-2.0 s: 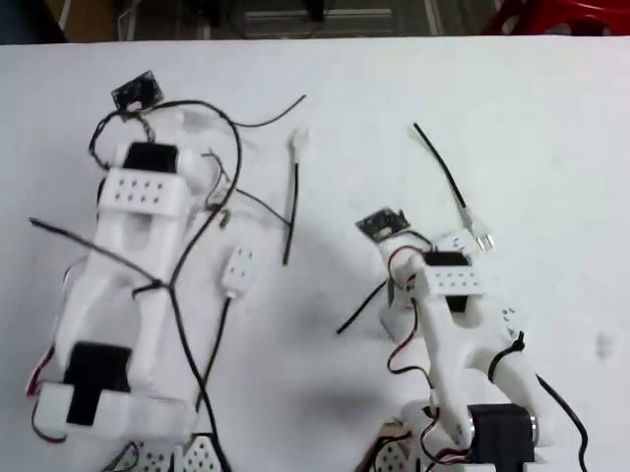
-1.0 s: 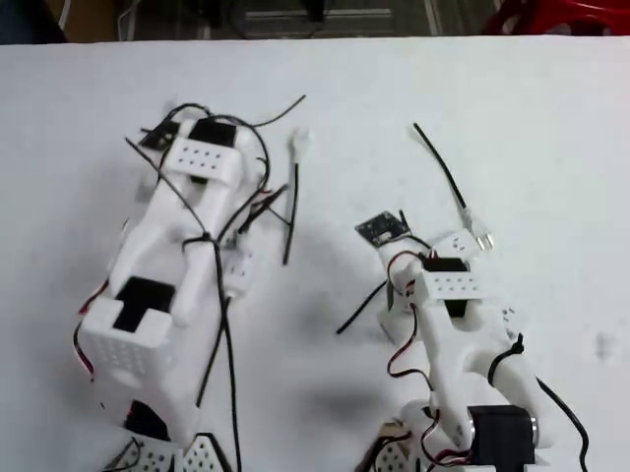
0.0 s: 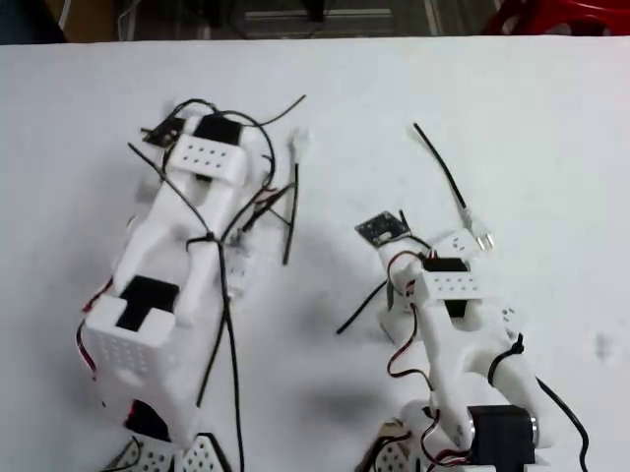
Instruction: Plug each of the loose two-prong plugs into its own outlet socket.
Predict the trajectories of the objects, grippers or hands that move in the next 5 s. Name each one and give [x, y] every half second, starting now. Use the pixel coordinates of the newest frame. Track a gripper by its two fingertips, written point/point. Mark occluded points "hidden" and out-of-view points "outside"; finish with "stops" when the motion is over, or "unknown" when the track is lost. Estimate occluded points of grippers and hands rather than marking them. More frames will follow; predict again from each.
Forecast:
white outlet socket: [239, 270] [239, 270] [238, 271] [236, 272] [234, 273] [232, 274] [232, 274] [228, 264] [220, 246] [216, 236] hidden
white two-prong plug: [236, 244] [240, 246] [240, 247] [239, 250] [238, 254] [238, 255] [238, 255] [235, 242] [230, 220] [226, 206] hidden
left gripper: [231, 237]/[244, 238] [233, 238]/[247, 240] [233, 239]/[247, 241] [227, 235]/[259, 231] [196, 198]/[258, 185] [175, 196]/[239, 204] [197, 262]/[250, 283] [207, 267]/[247, 284] [212, 251]/[238, 266] [178, 189]/[198, 197] [127, 112]/[150, 111]

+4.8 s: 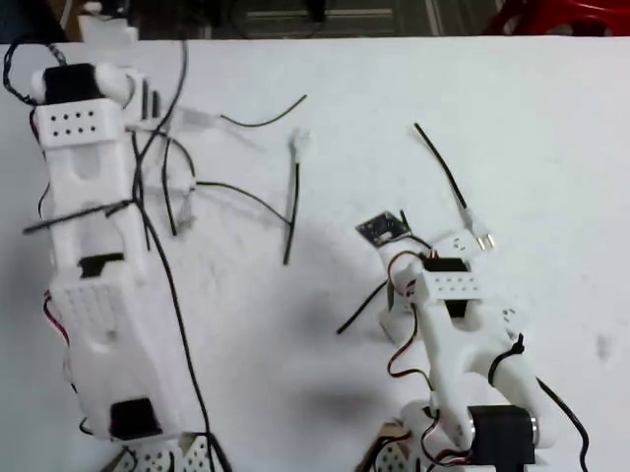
white outlet socket: hidden hidden hidden [151, 129] [150, 130] [149, 131] hidden hidden hidden [139, 152] hidden
white two-prong plug: hidden hidden hidden [144, 106] [144, 106] [144, 106] [132, 131] [120, 155] hidden hidden [118, 160]
white outlet socket: [173, 119] [173, 119] [182, 119] [191, 119] [195, 119] [195, 119] [197, 122] [198, 124] [199, 125] [199, 125] hidden
white two-prong plug: [200, 118] [200, 118] [208, 118] [217, 119] stops
white outlet socket: [167, 182] [167, 182] [169, 180] [171, 179] [171, 179] [171, 182] [187, 200] [203, 218] stops
white two-prong plug: [188, 208] [188, 208] [190, 208] [192, 208] [193, 208] [193, 208] [214, 212] [234, 215] stops
left gripper: [123, 110]/[148, 108] [133, 116]/[153, 114] [129, 130]/[160, 122] [125, 144]/[166, 130] [127, 159]/[173, 146] [133, 176]/[178, 167] [151, 189]/[185, 187] [169, 203]/[192, 206] [148, 196]/[186, 203] [146, 190]/[187, 201] [182, 217]/[218, 228]

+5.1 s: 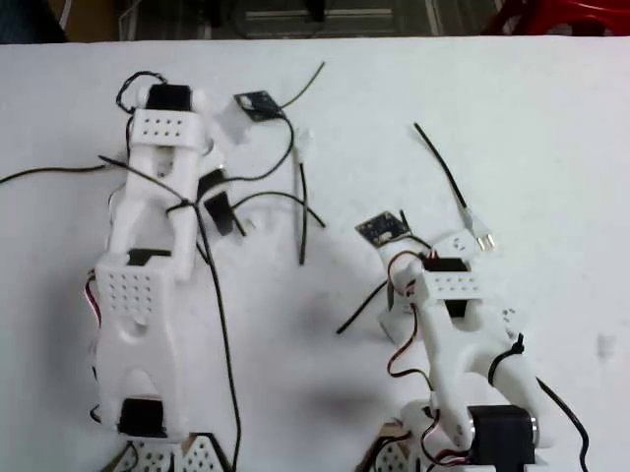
white outlet socket: [207, 221] hidden hidden [202, 182] [194, 198] [187, 237] [179, 276] [169, 268] [165, 265] stops
left gripper: [191, 224]/[225, 235] [198, 225]/[228, 246] [198, 218]/[214, 238] [196, 177]/[212, 196] [184, 199]/[208, 213] [173, 240]/[207, 250] [162, 282]/[207, 286] [171, 227]/[214, 231] [189, 201]/[232, 195] [199, 200]/[234, 188] [199, 202]/[224, 194]

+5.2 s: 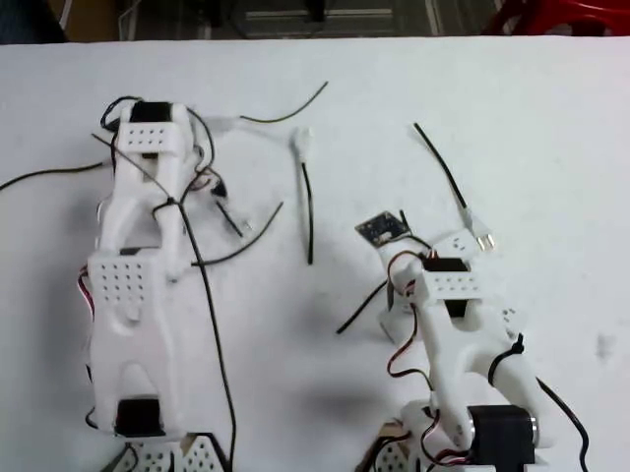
white outlet socket: [195, 128] [190, 131] [193, 131] hidden hidden hidden hidden [256, 116] stops
white two-prong plug: [220, 122] [215, 132] [218, 138] hidden hidden hidden hidden hidden [252, 97] stops
white two-prong plug: [235, 215] [240, 202] [246, 175] [247, 179] [248, 182] [231, 208] hidden [213, 246] [209, 296] [206, 331] [206, 333]
left gripper: [201, 204]/[224, 197] [148, 206]/[169, 201] [110, 152]/[139, 139] [153, 165]/[178, 153] [195, 178]/[217, 167] [219, 192]/[230, 187] [247, 164]/[261, 166] [228, 201]/[245, 209] [203, 284]/[221, 297] [197, 324]/[215, 340] [195, 332]/[213, 353]

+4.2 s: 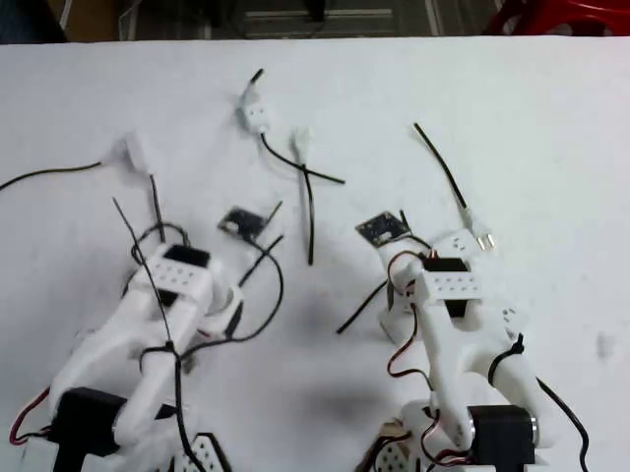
white two-prong plug: [207, 329] [206, 332] [205, 334] [205, 336] [202, 329] hidden [214, 209] [206, 329] [205, 319] stops
left gripper: [199, 319]/[217, 332] [197, 327]/[214, 345] [194, 336]/[212, 359] [192, 344]/[210, 372] [187, 336]/[207, 355] [177, 254]/[194, 266] [202, 191]/[236, 196] [170, 167]/[178, 169] [163, 197]/[171, 198] [155, 239]/[166, 243] [159, 280]/[177, 296]

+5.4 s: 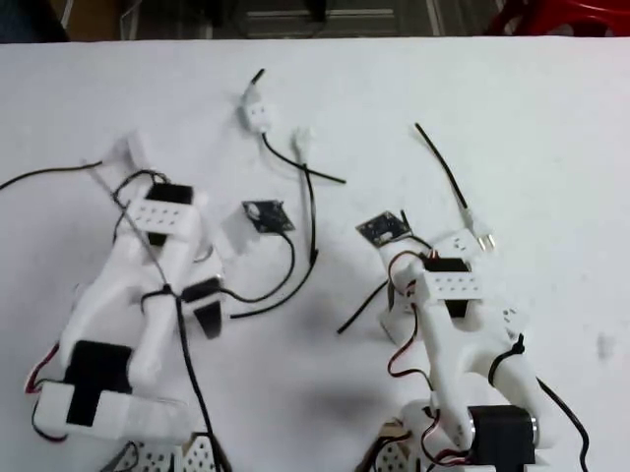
white two-prong plug: [205, 319] [203, 316] [197, 319] [193, 322] [193, 326] [193, 328] [192, 329] [199, 292] hidden hidden hidden
left gripper: [179, 312]/[214, 337] [188, 306]/[210, 327] [189, 305]/[202, 328] [187, 307]/[197, 334] [185, 314]/[196, 343] [178, 316]/[190, 346] [177, 317]/[185, 343] [186, 285]/[194, 306] [191, 227]/[205, 237] [191, 167]/[212, 162] [179, 168]/[202, 163]

